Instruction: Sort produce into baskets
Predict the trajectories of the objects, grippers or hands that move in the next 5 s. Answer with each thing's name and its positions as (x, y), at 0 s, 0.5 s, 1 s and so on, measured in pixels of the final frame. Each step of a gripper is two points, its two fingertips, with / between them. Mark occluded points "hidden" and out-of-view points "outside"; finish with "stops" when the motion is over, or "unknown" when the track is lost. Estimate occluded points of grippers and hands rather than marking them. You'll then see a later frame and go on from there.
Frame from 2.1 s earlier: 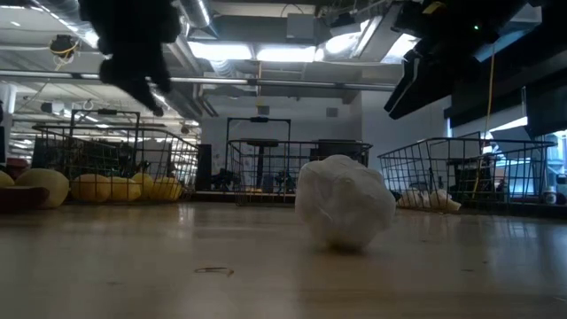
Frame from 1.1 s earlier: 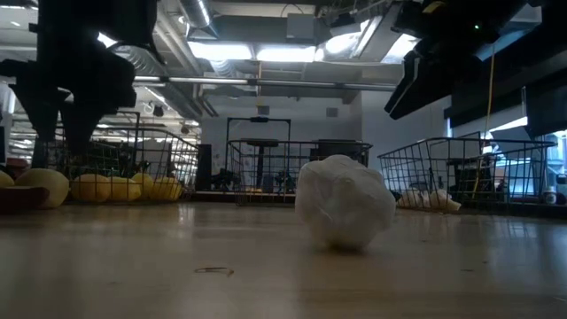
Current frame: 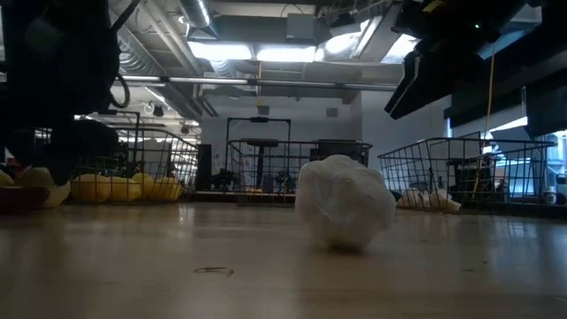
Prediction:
pale yellow potato: (43, 188) (60, 189) (60, 189) (77, 189) (99, 189) (119, 189) (133, 190) (133, 190) (134, 190) (141, 190) (154, 190)
robot's left gripper: (24, 165)/(58, 183) (22, 186)/(55, 204) (32, 171)/(59, 190) (41, 164)/(60, 185) (62, 185)/(77, 204) (123, 199)/(135, 208) (164, 160)/(170, 162) (136, 162)/(136, 172) (133, 165)/(133, 182) (135, 184)/(134, 201) (148, 186)/(146, 202)

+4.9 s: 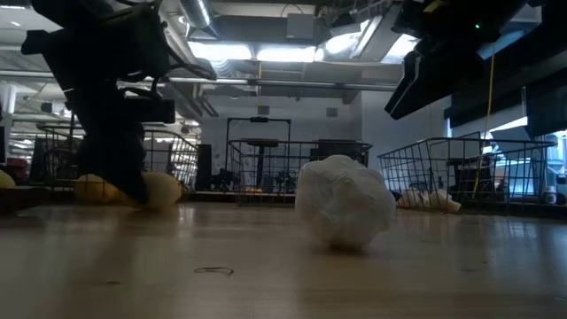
pale yellow potato: (152, 191) (159, 190) (180, 163) (190, 96) (167, 79) (151, 98) (146, 130) (136, 160) (137, 165) (142, 174) (153, 186)
robot's left gripper: (145, 186)/(145, 203) (155, 186)/(154, 199) (168, 170)/(171, 178) (188, 98)/(194, 93) (158, 82)/(171, 75) (139, 100)/(156, 98) (136, 133)/(153, 133) (128, 158)/(144, 163) (127, 166)/(144, 172) (129, 150)/(147, 156) (154, 116)/(166, 107)

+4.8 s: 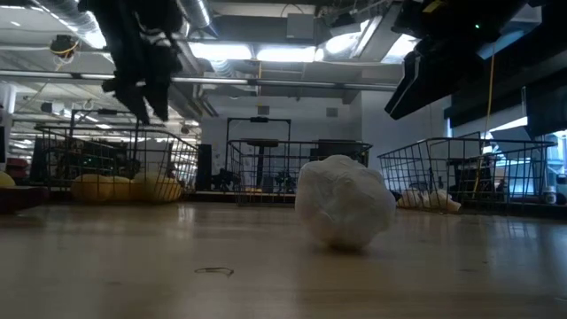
dark red chili pepper: (16, 198) (16, 198) (16, 198) (16, 198) (16, 198) (16, 198) (16, 198) (18, 200) (25, 193) (51, 153) (112, 126)
robot's left gripper: (149, 124)/(165, 121) (153, 110)/(158, 96) (144, 102)/(141, 82) (100, 115)/(91, 98) (83, 143)/(72, 139) (45, 167)/(26, 172) (3, 188)/outside outside (15, 195)/(4, 198) (63, 160)/(54, 159) (132, 128)/(127, 125)

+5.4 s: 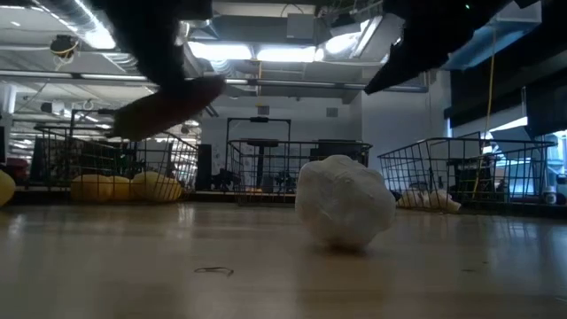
dark red chili pepper: (167, 108) (210, 86) (254, 64) (298, 43) (299, 42) (300, 42) (300, 41) (300, 42) (311, 42) (322, 60) (328, 93)
robot's left gripper: (191, 105)/(189, 99) (263, 56)/(266, 48) (302, 22)/(307, 14) (312, 29)/(318, 22) (313, 26)/(319, 17) (314, 27)/(319, 17) (315, 21)/(321, 11) (316, 20)/(321, 10) (267, 58)/(275, 45) (246, 108)/(253, 103) (244, 116)/(251, 111)
robot's right gripper: (370, 88)/(366, 93) (358, 68)/(353, 77) (336, 34)/(332, 52) (307, 36)/(305, 53) (306, 43)/(306, 55) (319, 56)/(323, 68) (298, 27)/(298, 46) (297, 30)/(297, 36) (306, 44)/(308, 46) (323, 62)/(326, 61) (323, 96)/(326, 96)

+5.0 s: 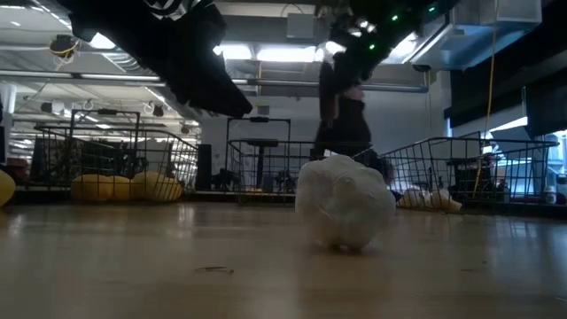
dark red chili pepper: (328, 93) (311, 124) (309, 156) (305, 175) (295, 189) (290, 197) stops
robot's left gripper: (244, 116)/(251, 111) (243, 116)/(250, 112) (243, 116)/(250, 112) (244, 116)/(250, 112) (244, 116)/(250, 112) (244, 116)/(250, 112) (244, 115)/(250, 111) (247, 104)/(253, 95) (292, 115)/(301, 100) (317, 133)/(324, 108) (305, 201)/(315, 197)
robot's right gripper: (323, 96)/(326, 96) (306, 126)/(309, 125) (309, 160)/(311, 158) (310, 179)/(312, 177) (307, 180)/(311, 177) (311, 138)/(313, 137) (341, 65)/(335, 73) (371, 98)/(352, 107) (389, 123)/(363, 133) (380, 139)/(354, 148) (371, 159)/(346, 165)

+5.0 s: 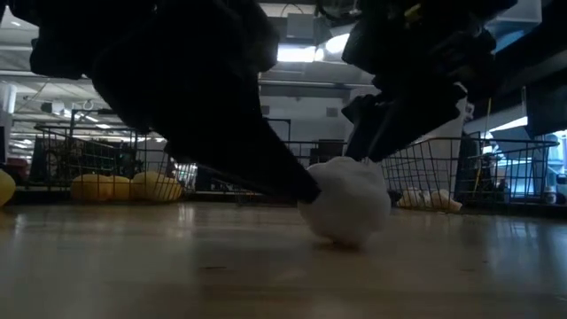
white garlic bulb: (345, 200) (353, 202) (363, 203) (366, 203) (368, 193) (367, 165) (370, 140) (389, 121) (406, 121) (421, 151) (436, 181)
robot's left gripper: (305, 201)/(315, 197) (305, 205)/(317, 205) (309, 201)/(322, 201) (313, 199)/(327, 198) (313, 198)/(327, 197) (313, 198)/(327, 197) (286, 150)/(294, 144) (280, 149)/(288, 146) (288, 132)/(295, 131) (290, 129)/(298, 127) (293, 127)/(300, 125)
robot's right gripper: (371, 159)/(346, 165) (380, 182)/(351, 186) (421, 206)/(380, 214) (413, 222)/(379, 232) (400, 226)/(376, 234) (389, 228)/(388, 228) (392, 151)/(392, 151) (399, 103)/(399, 103) (429, 130)/(429, 130) (452, 172)/(452, 172) (456, 191)/(457, 191)

